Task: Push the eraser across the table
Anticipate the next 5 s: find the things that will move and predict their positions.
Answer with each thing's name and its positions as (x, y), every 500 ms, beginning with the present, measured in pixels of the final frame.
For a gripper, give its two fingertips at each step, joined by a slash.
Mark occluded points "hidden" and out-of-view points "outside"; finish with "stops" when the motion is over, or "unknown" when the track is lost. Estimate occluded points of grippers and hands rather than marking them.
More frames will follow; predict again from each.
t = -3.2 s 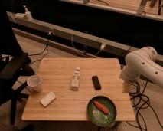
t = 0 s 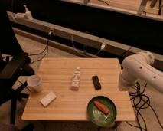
robot's right gripper: (124, 93)/(122, 85) (124, 88)/(123, 86) (120, 80)/(119, 79) (113, 80)/(112, 74) (112, 84)/(112, 76) (111, 84)/(111, 76) (110, 83)/(110, 75) (109, 80)/(109, 76) (107, 78)/(107, 77) (107, 81)/(107, 76) (106, 82)/(106, 77)

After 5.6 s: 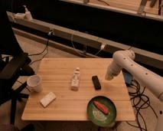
black eraser: (96, 83) (96, 83) (96, 83) (96, 83) (95, 82) (94, 82) (94, 82) (90, 84) (85, 85) (82, 87) (78, 88)
robot's right gripper: (107, 80)/(107, 78) (106, 79)/(106, 78) (105, 82)/(105, 81) (101, 84)/(101, 83) (99, 85)/(99, 80) (99, 85)/(99, 80) (98, 83)/(98, 79) (96, 81)/(96, 81) (88, 83)/(88, 82) (85, 85)/(84, 84) (82, 87)/(81, 87)

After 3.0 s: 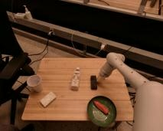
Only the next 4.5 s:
black eraser: (94, 82) (90, 84) (85, 85) (82, 87) (78, 88) (74, 90) (73, 90) stops
small white bottle: (76, 80) (75, 80) (74, 80) (74, 79) (73, 79) (72, 78) stops
robot's right gripper: (98, 83)/(98, 79) (96, 81)/(96, 81) (88, 83)/(88, 82) (85, 85)/(84, 84) (82, 87)/(81, 87) (79, 88)/(79, 88) (77, 88)/(76, 87) (75, 86)/(75, 85) (78, 85)/(77, 84) (81, 88)/(79, 83)

